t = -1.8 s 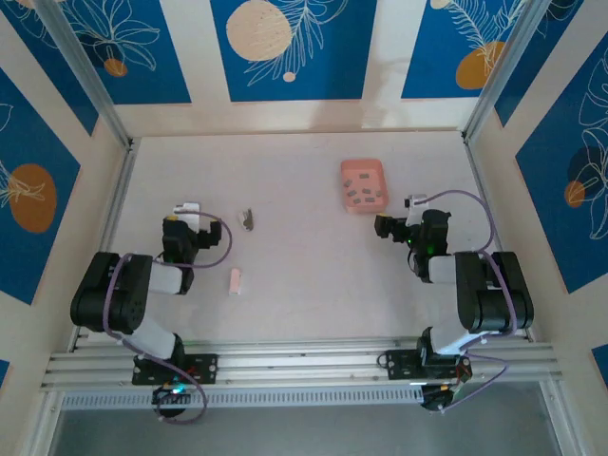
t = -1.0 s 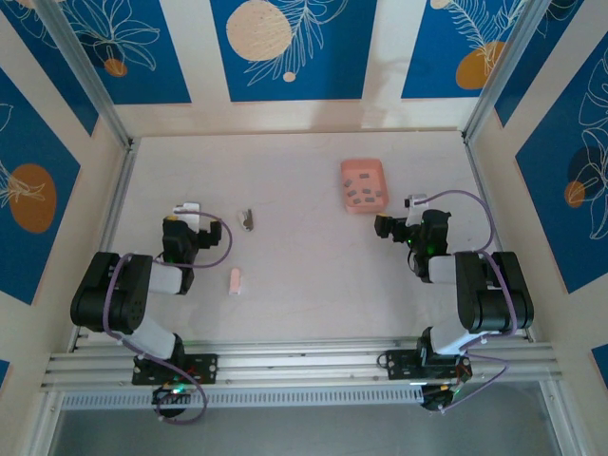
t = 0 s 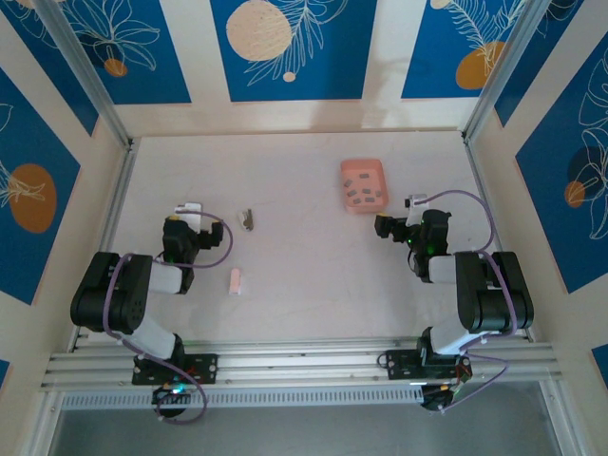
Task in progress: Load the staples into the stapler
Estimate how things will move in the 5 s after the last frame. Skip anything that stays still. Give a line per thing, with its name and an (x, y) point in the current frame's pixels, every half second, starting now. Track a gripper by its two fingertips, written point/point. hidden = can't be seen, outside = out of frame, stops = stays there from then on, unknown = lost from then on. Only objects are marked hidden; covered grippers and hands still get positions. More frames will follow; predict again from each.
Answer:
pink stapler: (236, 281) (236, 281) (236, 281) (236, 281) (236, 281) (236, 281) (236, 281) (236, 281) (242, 267) (254, 250) (280, 235)
robot's left gripper: (182, 217)/(215, 219) (182, 218)/(213, 219) (183, 199)/(209, 199) (216, 244)/(236, 244) (222, 265)/(240, 265) (226, 273)/(242, 272) (229, 273)/(241, 273) (232, 272)/(243, 272) (235, 272)/(241, 272) (252, 236)/(256, 237) (281, 226)/(283, 230)
robot's right gripper: (381, 214)/(411, 213) (382, 214)/(411, 212) (385, 199)/(415, 198) (330, 247)/(357, 242) (319, 266)/(347, 262) (319, 267)/(347, 263) (319, 267)/(347, 263) (319, 268)/(347, 264) (320, 268)/(348, 264) (319, 249)/(347, 246) (313, 237)/(332, 233)

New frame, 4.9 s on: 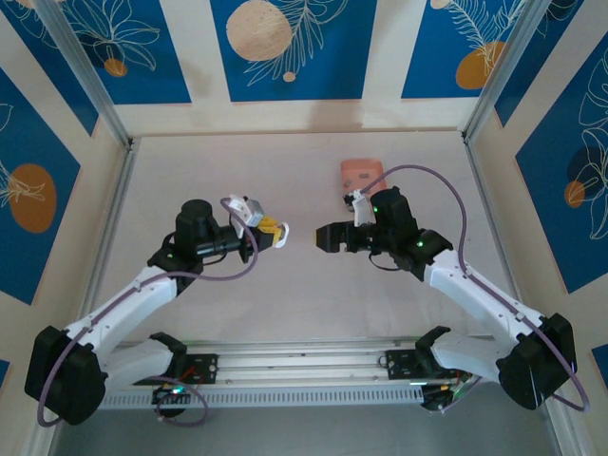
pink stapler: (278, 234) (285, 238) (291, 243) (293, 242) (295, 241) (300, 240) (304, 239) (311, 237) (321, 240) hidden hidden
robot's left gripper: (278, 226)/(280, 230) (290, 238)/(291, 244) (292, 239)/(292, 245) (292, 237)/(293, 243) (295, 230)/(296, 236) (301, 233)/(301, 239) (305, 234)/(305, 240) (298, 209)/(304, 231) (241, 214)/(262, 215) (232, 230)/(252, 227) (231, 236)/(250, 230)
robot's right gripper: (315, 236)/(335, 232) (305, 240)/(320, 234) (297, 242)/(311, 236) (312, 245)/(326, 244) (324, 247)/(339, 236) (314, 258)/(320, 231) (301, 261)/(302, 240) (304, 245)/(307, 237) (323, 249)/(330, 249) (322, 244)/(329, 245) (316, 245)/(331, 245)

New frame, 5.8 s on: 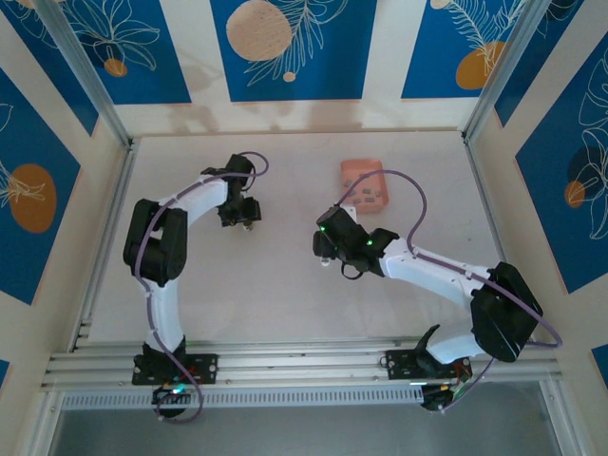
gray-brown stapler: (247, 219) (246, 219) (246, 215) (254, 219) (265, 231) (269, 233) (274, 235) (297, 220) (310, 203) (320, 184) (315, 184)
robot's left gripper: (236, 223)/(254, 220) (237, 219)/(252, 216) (240, 215)/(248, 214) (253, 222)/(259, 218) (263, 230)/(267, 225) (267, 231)/(271, 225) (269, 231)/(272, 224) (267, 224)/(277, 210) (288, 194)/(293, 193) (295, 191)/(300, 195) (299, 186)/(303, 192)
robot's right gripper: (321, 241)/(341, 241) (319, 240)/(338, 240) (319, 239)/(337, 240) (296, 243)/(312, 241) (275, 248)/(289, 243) (268, 248)/(280, 244) (271, 242)/(276, 241) (291, 232)/(295, 230) (318, 214)/(320, 211) (320, 197)/(322, 195) (312, 197)/(312, 195)

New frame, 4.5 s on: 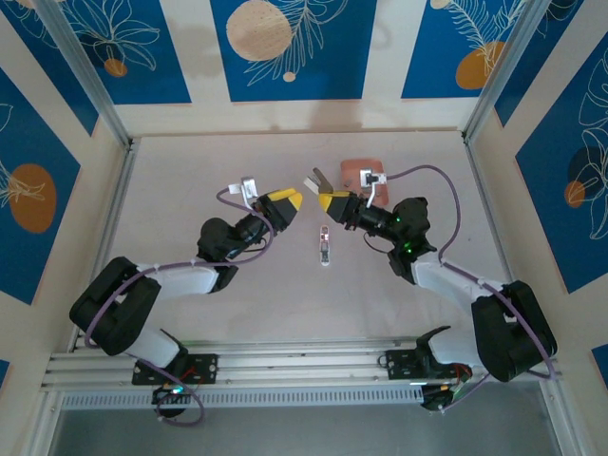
gray-brown stapler: (320, 184) (315, 184) (311, 184) (306, 183) (307, 200) (307, 216) (308, 231) (313, 239) stops
robot's left gripper: (295, 191)/(300, 195) (299, 186)/(303, 192) (300, 182)/(302, 186) (300, 183)/(301, 185) (300, 187)/(302, 190) (302, 208)/(305, 213) (303, 229)/(306, 235) (305, 231)/(308, 237) (308, 226)/(310, 232) (311, 233)/(313, 240) (312, 235)/(314, 242)
robot's right gripper: (320, 196)/(322, 195) (312, 197)/(312, 195) (308, 198)/(308, 196) (308, 198)/(308, 196) (316, 206)/(319, 199) (319, 202)/(329, 200) (309, 226)/(322, 225) (327, 233)/(340, 236) (335, 241)/(347, 236) (322, 250)/(325, 226) (315, 257)/(313, 237)

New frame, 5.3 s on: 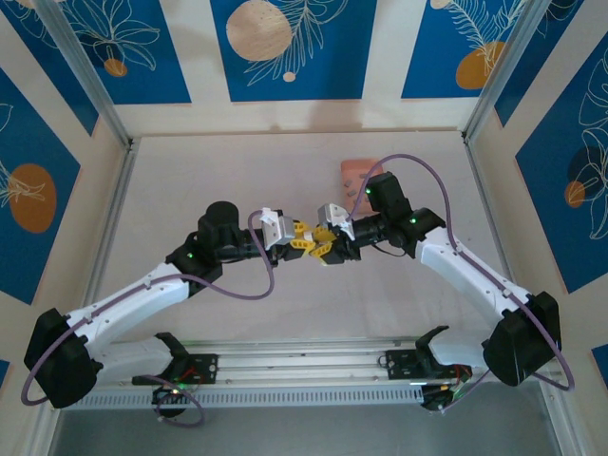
gray-brown stapler: (316, 240) (313, 243) (310, 245) (308, 249) (306, 253) (304, 257) stops
pink tray of staples: (364, 186) (364, 186) (364, 186) (364, 186) (364, 186) (364, 186) (364, 186) (364, 186) (364, 186) (365, 187) (371, 201)
robot's left gripper: (312, 235)/(314, 242) (290, 213)/(306, 235) (239, 219)/(266, 223) (230, 224)/(258, 227) (231, 225)/(258, 227) (232, 226)/(259, 229) (230, 226)/(257, 228) (238, 227)/(265, 231) (246, 223)/(273, 226) (251, 222)/(278, 225) (252, 219)/(279, 222)
robot's right gripper: (312, 254)/(311, 242) (308, 253)/(311, 247) (315, 251)/(322, 251) (299, 244)/(307, 244) (302, 252)/(309, 253) (299, 255)/(310, 256) (294, 242)/(315, 242) (360, 195)/(384, 202) (371, 195)/(393, 204) (375, 203)/(395, 210) (384, 222)/(404, 227)

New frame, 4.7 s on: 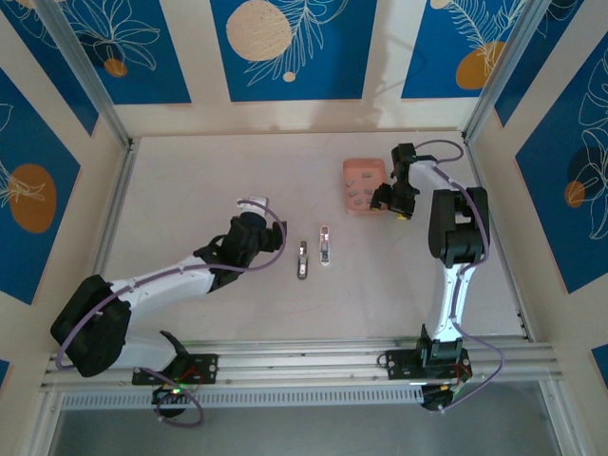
pink tray of staples: (366, 187) (375, 211) (380, 223) (380, 223) (380, 235) (381, 247) stops
robot's left gripper: (252, 219)/(279, 222) (251, 217)/(278, 220) (246, 222)/(273, 224) (245, 223)/(272, 225) (245, 224)/(272, 226) (249, 226)/(274, 228) (251, 229)/(276, 231) stops
robot's right gripper: (377, 209)/(397, 215) (389, 235)/(411, 240) (384, 229)/(406, 233) (344, 231)/(364, 234) (346, 248)/(364, 251) (350, 264)/(368, 268) (377, 236)/(389, 252) (376, 237)/(382, 251) (365, 247)/(370, 257) stops

